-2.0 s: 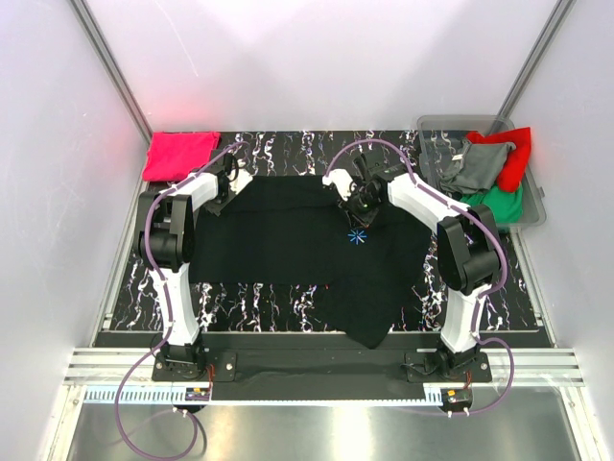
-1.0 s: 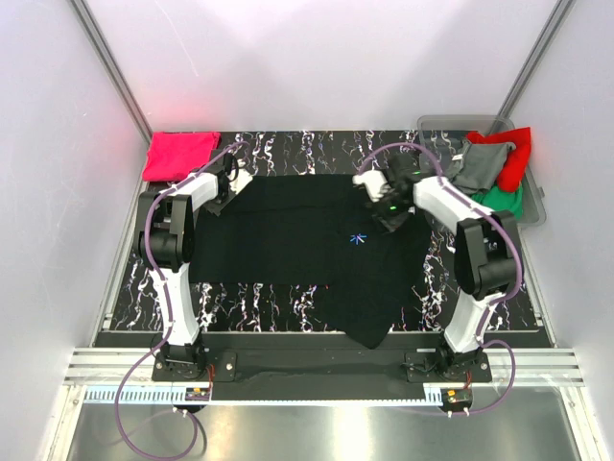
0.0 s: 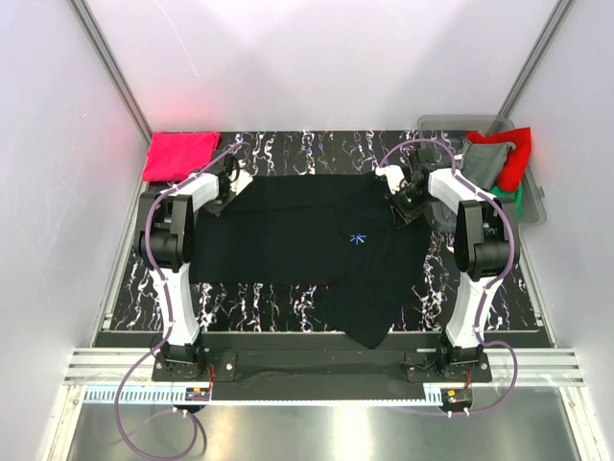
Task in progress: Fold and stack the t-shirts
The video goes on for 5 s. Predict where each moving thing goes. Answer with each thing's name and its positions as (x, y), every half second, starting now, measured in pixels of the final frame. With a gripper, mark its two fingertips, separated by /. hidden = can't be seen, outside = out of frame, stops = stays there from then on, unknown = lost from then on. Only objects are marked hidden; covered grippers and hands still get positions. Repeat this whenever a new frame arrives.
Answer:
right gripper: (395, 225)/(402, 228) (395, 224)/(400, 227) (390, 231)/(394, 235) (390, 214)/(405, 216) (353, 226)/(365, 229) (341, 229)/(351, 232) (338, 231)/(346, 235) (339, 231)/(346, 235) (338, 231)/(344, 235) (336, 231)/(341, 235) (332, 228)/(337, 232)

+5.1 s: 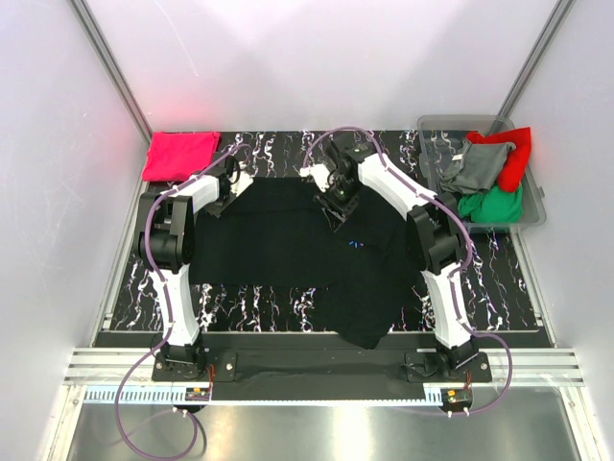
black t-shirt: (321, 246) (321, 246) (322, 243) (321, 231) (320, 226) stops
left gripper: (213, 213)/(218, 216) (213, 213)/(218, 216) (213, 201)/(218, 204) (217, 188)/(222, 191) (220, 189)/(224, 192) (219, 193)/(225, 196) (218, 197)/(225, 201) stops
right gripper: (331, 228)/(337, 231) (369, 206)/(378, 209) (380, 192)/(387, 193) (394, 178)/(400, 179) (394, 174)/(400, 175) (390, 200)/(397, 200) (384, 229)/(394, 230) (381, 233)/(389, 235) (379, 231)/(385, 233) stops

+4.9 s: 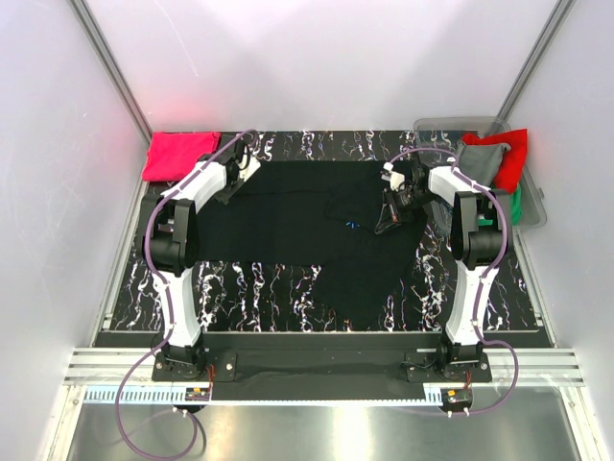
left gripper: (218, 200)/(225, 204) (218, 200)/(225, 204) (218, 201)/(225, 204) (218, 201)/(226, 206) (219, 203)/(227, 207) (221, 204)/(227, 208) (217, 212)/(226, 217) (211, 203)/(229, 212) (203, 221)/(227, 230) (191, 233)/(216, 241) (187, 234)/(212, 243)
right gripper: (375, 230)/(380, 233) (381, 230)/(385, 233) (390, 223)/(399, 223) (389, 208)/(399, 206) (391, 198)/(399, 198) (394, 190)/(401, 191) (395, 188)/(402, 190) (379, 232)/(399, 243) (379, 301)/(399, 304) (381, 314)/(397, 313) (376, 320)/(392, 319)

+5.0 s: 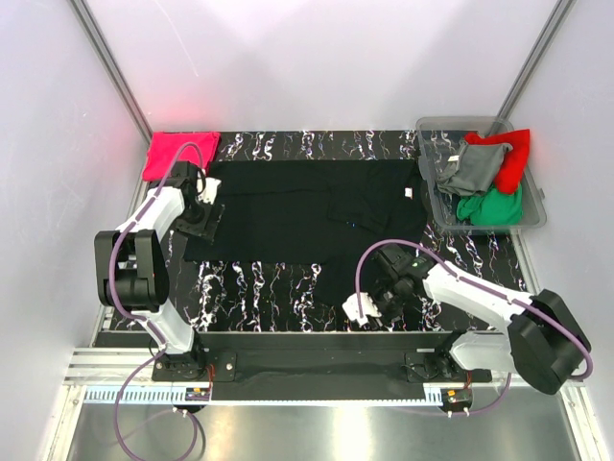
black t-shirt: (319, 225) (319, 225) (319, 225) (318, 223) (318, 223) (315, 219) (311, 210) (313, 200) (313, 196) stops
left gripper: (187, 234)/(212, 243) (186, 234)/(211, 243) (183, 237)/(203, 245) (176, 242)/(187, 247) (182, 253)/(188, 255) (184, 251)/(189, 253) (181, 238)/(186, 240) (183, 216)/(189, 218) (188, 200)/(194, 202) (189, 192)/(195, 194) (189, 192)/(195, 194)
right gripper: (376, 321)/(391, 320) (374, 321)/(389, 320) (372, 318)/(385, 317) (375, 311)/(383, 311) (376, 308)/(383, 309) (377, 286)/(384, 288) (383, 238)/(389, 241) (383, 190)/(389, 193) (379, 163)/(385, 166) (373, 152)/(378, 155) (370, 147)/(376, 151)

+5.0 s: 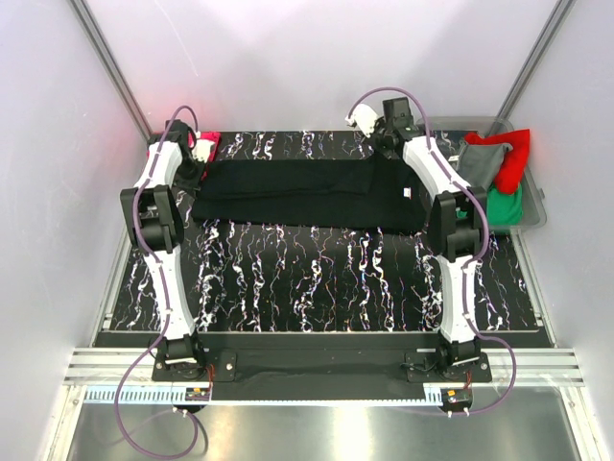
black t-shirt: (312, 193) (312, 194) (312, 194) (312, 194) (312, 194) (312, 195) (312, 197) (312, 197) (312, 199) (311, 205) (310, 208)
left gripper: (189, 192)/(195, 194) (182, 181)/(200, 185) (189, 198)/(206, 202) (191, 203)/(207, 208) (191, 205)/(207, 210) (197, 212)/(206, 216) (199, 216)/(207, 220) (200, 221)/(208, 226) (201, 233)/(208, 237) (200, 250)/(207, 254) (203, 259)/(210, 263)
right gripper: (370, 147)/(376, 151) (366, 139)/(380, 152) (371, 176)/(387, 187) (367, 196)/(379, 203) (362, 192)/(373, 198) (346, 161)/(359, 168) (351, 177)/(366, 186) (357, 200)/(371, 207) (360, 198)/(373, 205) (361, 195)/(374, 202) (353, 184)/(365, 192)

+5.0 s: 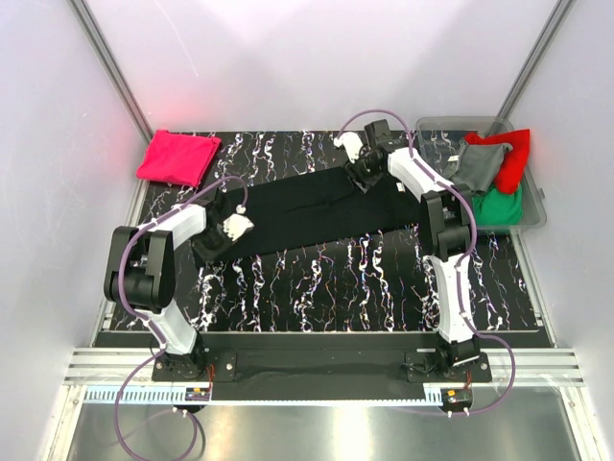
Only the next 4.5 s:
black t-shirt: (310, 208) (310, 208) (310, 208) (310, 208) (310, 207) (310, 208) (310, 208) (310, 209) (314, 216) (315, 234)
left gripper: (203, 259)/(210, 263) (203, 259)/(210, 263) (203, 259)/(210, 263) (203, 259)/(210, 263) (203, 259)/(210, 263) (204, 259)/(211, 263) (205, 258)/(213, 263) (205, 264)/(210, 269) (213, 274)/(217, 279) (250, 305)/(254, 309)
right gripper: (353, 184)/(366, 192) (344, 177)/(357, 184) (344, 183)/(357, 186) (345, 180)/(355, 183) (337, 173)/(345, 175) (321, 178)/(331, 180) (323, 160)/(340, 164) (338, 199)/(356, 200) (350, 211)/(367, 211) (344, 205)/(357, 203)

